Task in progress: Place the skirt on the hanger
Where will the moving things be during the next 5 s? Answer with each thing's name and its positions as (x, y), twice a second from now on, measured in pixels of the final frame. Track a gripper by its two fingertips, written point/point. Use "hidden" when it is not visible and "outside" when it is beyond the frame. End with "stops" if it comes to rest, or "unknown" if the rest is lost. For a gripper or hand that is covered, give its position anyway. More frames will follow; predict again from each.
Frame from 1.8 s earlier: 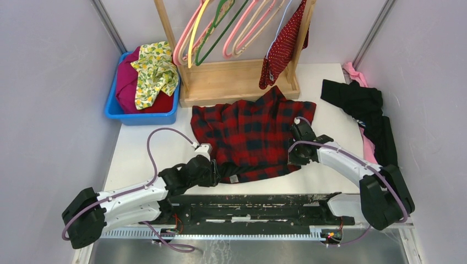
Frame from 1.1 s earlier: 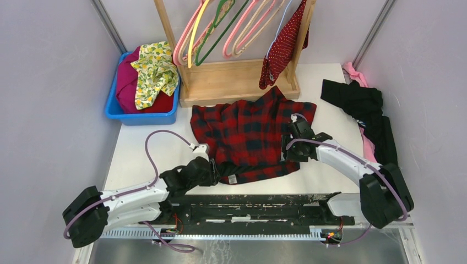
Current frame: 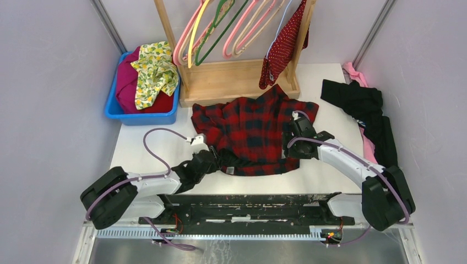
red plaid skirt: (253, 132) (254, 132) (254, 132) (256, 134) (261, 139) (264, 142) (266, 143) (262, 139) (259, 136) (256, 133) (255, 131)
robot's left gripper: (214, 160)/(221, 158) (218, 159)/(224, 157) (218, 160)/(223, 159) (217, 160)/(224, 158) (210, 165)/(218, 164) (216, 161)/(223, 159) (231, 151)/(238, 150) (224, 166)/(231, 165) (223, 147)/(229, 145) (211, 141)/(223, 138) (204, 112)/(221, 109)
robot's right gripper: (283, 156)/(297, 157) (268, 154)/(283, 153) (271, 152)/(279, 151) (280, 150)/(280, 150) (292, 156)/(292, 156) (293, 157)/(293, 157) (287, 163)/(297, 164) (288, 151)/(297, 152) (277, 126)/(282, 128) (276, 122)/(291, 127) (290, 128)/(304, 130)

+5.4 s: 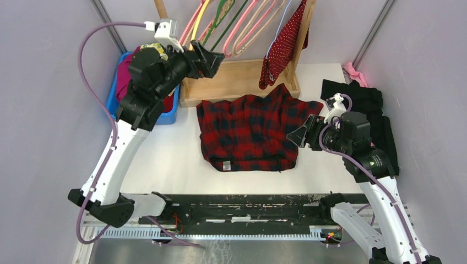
robot's left gripper: (202, 53)/(223, 54) (215, 50)/(235, 53) (227, 39)/(246, 45) (235, 37)/(253, 43) (238, 34)/(256, 42) (246, 36)/(262, 42) (243, 36)/(260, 41) (232, 35)/(251, 41) (237, 30)/(255, 36) (245, 33)/(254, 36) (241, 26)/(251, 29)
robot's right gripper: (288, 135)/(300, 137) (286, 139)/(298, 141) (284, 140)/(296, 141) (283, 141)/(296, 142) (283, 142)/(295, 143) (283, 144)/(295, 145) stops

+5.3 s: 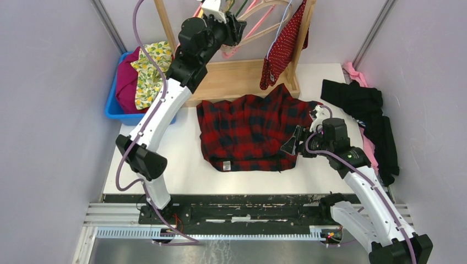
beige plastic hanger: (255, 24) (250, 24) (252, 22) (242, 86) (247, 126) (247, 132) stops
robot's left gripper: (236, 19)/(246, 22) (230, 15)/(241, 18) outside/(241, 3) (233, 21)/(242, 24) (220, 62)/(222, 62) (214, 104)/(228, 106) (202, 127)/(216, 126) (200, 134)/(214, 133) stops
robot's right gripper: (282, 148)/(293, 149) (282, 147)/(293, 149) (281, 147)/(293, 148) (280, 146)/(292, 147) (279, 147)/(290, 149) (274, 146)/(284, 149) (258, 146)/(270, 144) (248, 146)/(259, 142) (248, 151)/(256, 149) (247, 149)/(253, 148) (247, 147)/(256, 146)

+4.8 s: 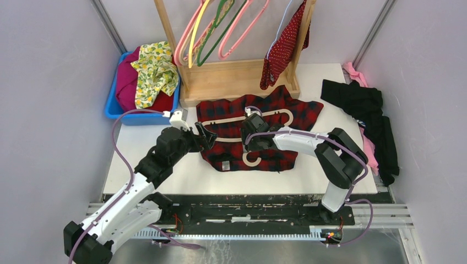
beige plastic hanger: (247, 131) (247, 131) (248, 126) (251, 125) (257, 132) (250, 147) (242, 158) (241, 153) (241, 143) (236, 135) (230, 129)
robot's left gripper: (200, 136)/(216, 134) (199, 136)/(215, 134) (199, 136)/(216, 134) (199, 136)/(216, 134) (203, 127)/(219, 127) (221, 135)/(235, 136) (234, 149)/(242, 152) (241, 151)/(241, 151) (240, 142)/(240, 142) (229, 125)/(229, 125) (223, 127)/(223, 127)
robot's right gripper: (245, 149)/(256, 147) (249, 146)/(254, 145) (252, 140)/(254, 140) (256, 140)/(259, 139) (267, 150)/(270, 149) (266, 168)/(268, 166) (260, 173)/(261, 170) (258, 172)/(261, 167) (277, 156)/(295, 145) (274, 162)/(289, 154) (246, 156)/(255, 150)

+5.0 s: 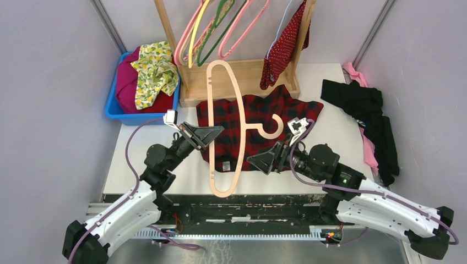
beige plastic hanger: (231, 128) (226, 132) (229, 137) (233, 141) (235, 144) (244, 150) (263, 173) (281, 195) (283, 202) stops
robot's left gripper: (223, 126)/(223, 126) (218, 130)/(218, 130) (221, 133)/(221, 133) (225, 138)/(225, 138) (227, 141)/(227, 141) (226, 144)/(230, 140) (218, 157)/(235, 155) (214, 150)/(234, 154) (215, 148)/(232, 153) (215, 150)/(227, 154) (214, 151)/(231, 158)
robot's right gripper: (247, 158)/(257, 151) (240, 144)/(249, 141) (258, 143)/(267, 139) (254, 143)/(260, 140) (253, 142)/(255, 142) (266, 150)/(266, 150) (294, 170)/(294, 170) (298, 186)/(298, 185) (299, 190)/(299, 190) stops

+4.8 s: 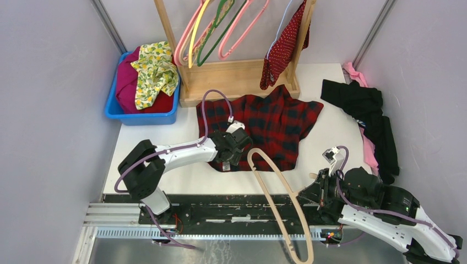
red plaid skirt: (255, 131) (255, 131) (256, 131) (259, 131) (260, 132) (260, 133) (261, 135) (263, 136) (263, 134) (259, 127) (258, 123)
beige plastic hanger: (283, 205) (282, 205) (277, 207) (267, 205) (260, 196) (256, 183) (254, 165) (257, 149) (256, 137) (257, 124) (259, 117)
robot's left gripper: (214, 151)/(231, 157) (214, 152)/(226, 157) (220, 150)/(220, 150) (229, 143)/(229, 143) (236, 143)/(236, 143) (235, 146)/(235, 146) (236, 151)/(236, 151) (236, 156)/(236, 156) (250, 163)/(250, 163) (258, 170)/(258, 170) (257, 178)/(261, 183)
robot's right gripper: (299, 193)/(299, 193) (298, 193)/(298, 192) (294, 194)/(294, 194) (280, 195)/(280, 195) (277, 185)/(277, 185) (264, 171)/(264, 171) (260, 158)/(260, 158) (264, 141)/(264, 141) (261, 133)/(261, 133) (268, 129)/(268, 129) (280, 129)/(280, 129)

